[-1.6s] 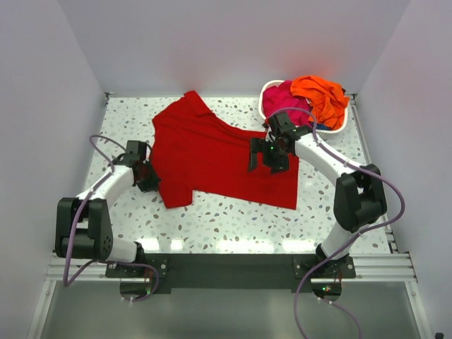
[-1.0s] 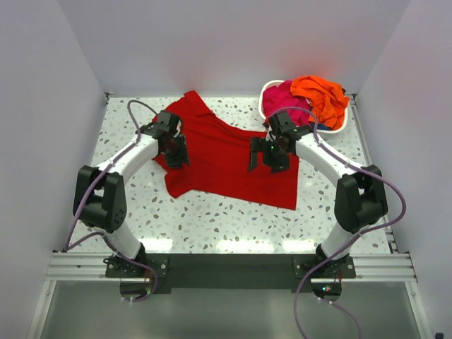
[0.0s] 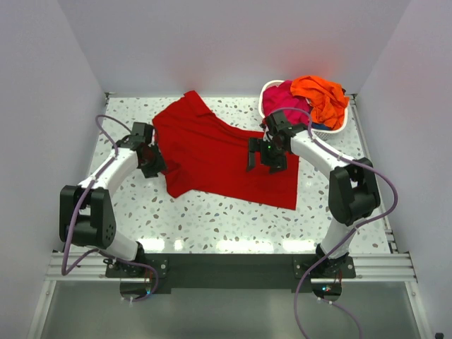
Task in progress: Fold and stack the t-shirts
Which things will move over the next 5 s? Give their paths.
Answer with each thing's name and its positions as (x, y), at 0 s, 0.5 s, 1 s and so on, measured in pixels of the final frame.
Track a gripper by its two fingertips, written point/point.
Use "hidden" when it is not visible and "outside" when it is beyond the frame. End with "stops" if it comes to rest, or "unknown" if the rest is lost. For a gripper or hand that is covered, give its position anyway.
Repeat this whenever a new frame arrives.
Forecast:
robot's left gripper: (158, 175)/(165, 172) (184, 181)/(190, 179) (175, 173)/(183, 170) (178, 173)/(186, 171) (181, 176)/(189, 173) (184, 175)/(192, 173) (191, 173)/(199, 171) (190, 176)/(199, 175) (192, 179)/(193, 179) (181, 166)/(181, 166) (171, 162)/(171, 162)
robot's right gripper: (247, 171)/(268, 172) (247, 169)/(268, 171) (247, 169)/(268, 171) (247, 169)/(268, 171) (247, 170)/(268, 172) (254, 174)/(275, 177) (260, 178)/(281, 183) (263, 183)/(284, 189) (267, 187)/(288, 193) (277, 194)/(298, 201) (281, 203)/(299, 208)

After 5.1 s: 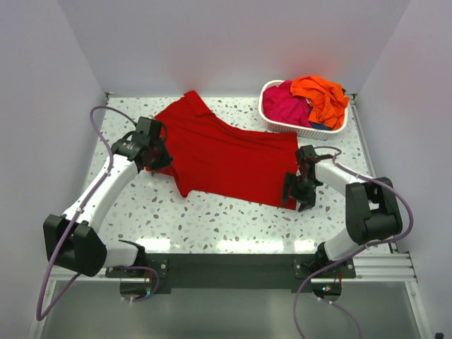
robot's left gripper: (170, 164)/(170, 164) (160, 176)/(160, 176) (158, 183)/(158, 183) (152, 191)/(152, 191) (155, 190)/(155, 190) (163, 153)/(163, 153) (164, 133)/(164, 133) (161, 127)/(161, 127) (162, 124)/(162, 124) (152, 125)/(172, 119) (135, 159)/(153, 152)
robot's right gripper: (282, 205)/(298, 210) (289, 208)/(297, 210) (295, 210)/(295, 210) (295, 213)/(295, 213) (295, 204)/(295, 204) (286, 178)/(286, 178) (286, 162)/(286, 162) (290, 161)/(290, 161) (293, 162)/(293, 162) (288, 156)/(306, 163) (288, 178)/(305, 186)

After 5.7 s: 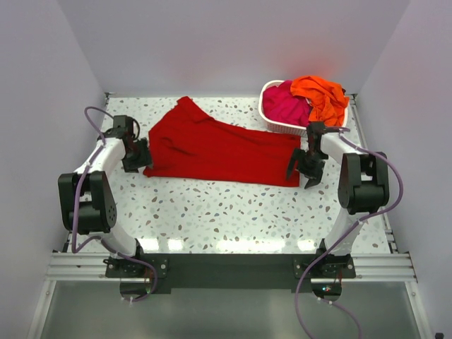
robot's left gripper: (139, 171)/(151, 167) (141, 171)/(149, 168) (143, 173)/(148, 172) (145, 173)/(145, 173) (139, 160)/(139, 160) (141, 167)/(141, 167) (132, 178)/(142, 178) (145, 179)/(151, 178) (147, 177)/(153, 175) (141, 176)/(147, 174) (144, 186)/(151, 183)
robot's right gripper: (287, 180)/(304, 187) (288, 179)/(300, 184) (290, 180)/(297, 183) (293, 180)/(293, 180) (298, 180)/(298, 180) stops

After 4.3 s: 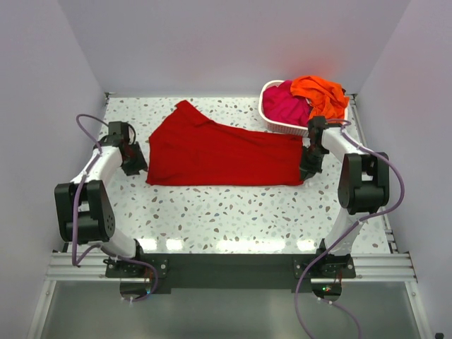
red t-shirt: (219, 150) (219, 150) (219, 151) (218, 151) (219, 154) (220, 157) (220, 157) (220, 157) (220, 157) (222, 158) (224, 159)
robot's left gripper: (140, 173)/(146, 170) (144, 183)/(150, 180) (147, 183)/(148, 183) (140, 179)/(140, 179) (134, 183)/(136, 182) (139, 171)/(149, 167) (149, 178)/(160, 176) (154, 179)/(154, 179) (149, 173)/(149, 173) (144, 174)/(150, 174) (167, 155)/(179, 154)
robot's right gripper: (302, 181)/(302, 181) (301, 180)/(301, 180) (301, 181)/(301, 181) (302, 181)/(302, 181) (303, 187)/(303, 187) (304, 187)/(304, 187) (304, 187)/(304, 187) (304, 187)/(304, 187) (304, 188)/(304, 188) (308, 189)/(308, 189) (308, 189)/(321, 191)

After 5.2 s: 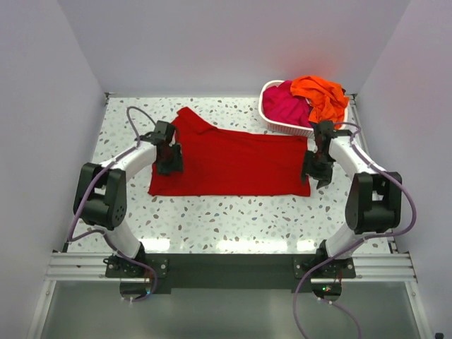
red t-shirt: (224, 159) (219, 168) (215, 177) stops
robot's left gripper: (170, 174)/(181, 172) (166, 186)/(178, 183) (150, 195)/(163, 191) (145, 155)/(162, 150) (169, 121)/(188, 116) (176, 128)/(191, 122) (163, 126)/(175, 119) (172, 122)/(180, 118) (174, 124)/(181, 121) (172, 125)/(177, 123) (174, 125)/(174, 125)
robot's right gripper: (303, 184)/(316, 187) (285, 189)/(296, 191) (277, 208)/(288, 210) (275, 182)/(292, 184) (288, 158)/(301, 162) (286, 159)/(299, 163) (288, 161)/(299, 165) stops

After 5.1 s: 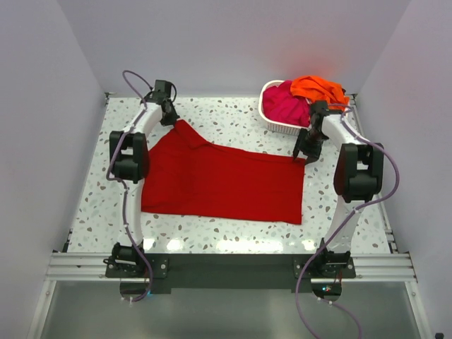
red t-shirt: (215, 179) (215, 178) (215, 178) (216, 178) (217, 182) (217, 188) (219, 191) (220, 191) (220, 191) (220, 189) (220, 185)
robot's left gripper: (173, 123)/(173, 123) (172, 114)/(172, 114) (172, 118)/(172, 118) (167, 114)/(167, 114) (162, 128)/(162, 128) (154, 145)/(154, 145) (150, 170)/(153, 168) (145, 168)/(155, 162) (145, 162)/(153, 158) (146, 166)/(155, 162) (153, 159)/(153, 159)
robot's right gripper: (294, 160)/(304, 164) (299, 161)/(307, 164) (301, 161)/(303, 162) (303, 161)/(303, 161) (307, 167)/(307, 167) (304, 183)/(304, 183) (303, 194)/(304, 194) (296, 175)/(309, 178) (294, 175)/(306, 179) (294, 183)/(304, 186) (299, 185)/(299, 185)

